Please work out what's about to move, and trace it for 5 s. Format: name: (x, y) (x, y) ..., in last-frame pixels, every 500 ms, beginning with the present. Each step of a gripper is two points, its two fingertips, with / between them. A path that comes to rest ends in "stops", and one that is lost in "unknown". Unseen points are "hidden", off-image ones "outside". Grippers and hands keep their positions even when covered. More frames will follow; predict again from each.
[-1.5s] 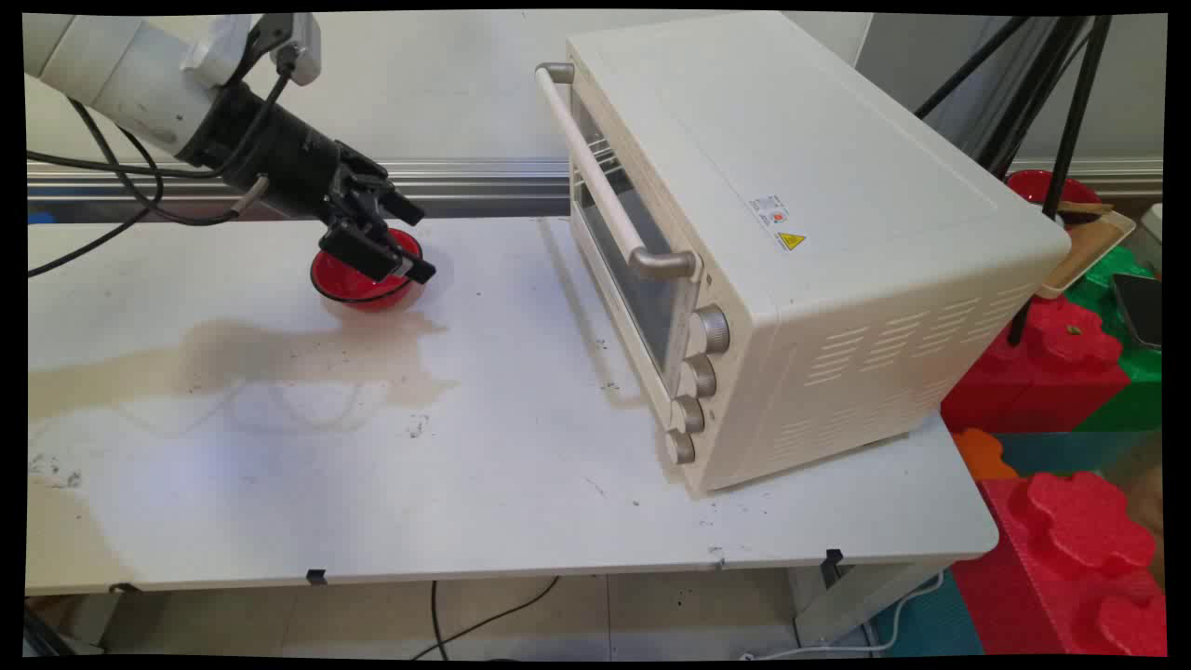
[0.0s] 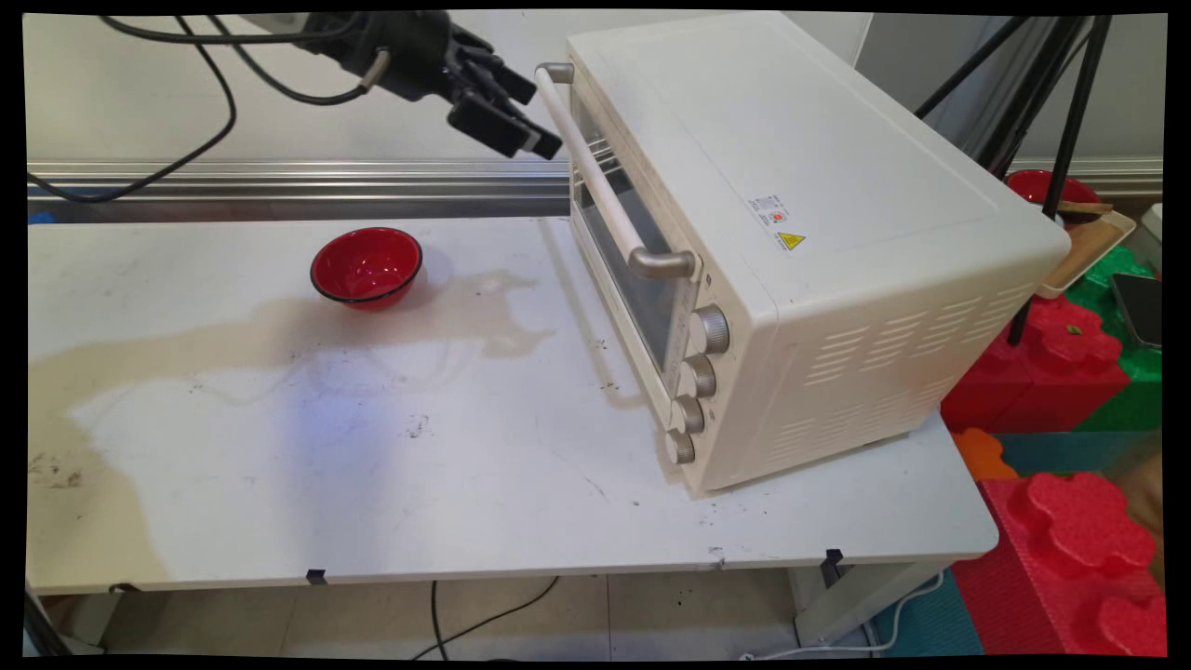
oven door with glass window: (622, 233) (622, 233) (622, 233) (622, 233) (622, 233) (602, 242) (583, 252) (565, 264) (548, 278) (535, 293) (527, 306)
black robot gripper: (555, 149)/(532, 95) (587, 145)/(573, 109) (601, 141)/(607, 130) (620, 156)/(626, 145) (622, 175)/(629, 166) (586, 202)/(592, 193) (550, 229)/(556, 220) (517, 266)/(522, 256) (485, 304)/(489, 293) (462, 336)/(465, 325) (448, 361)/(452, 348)

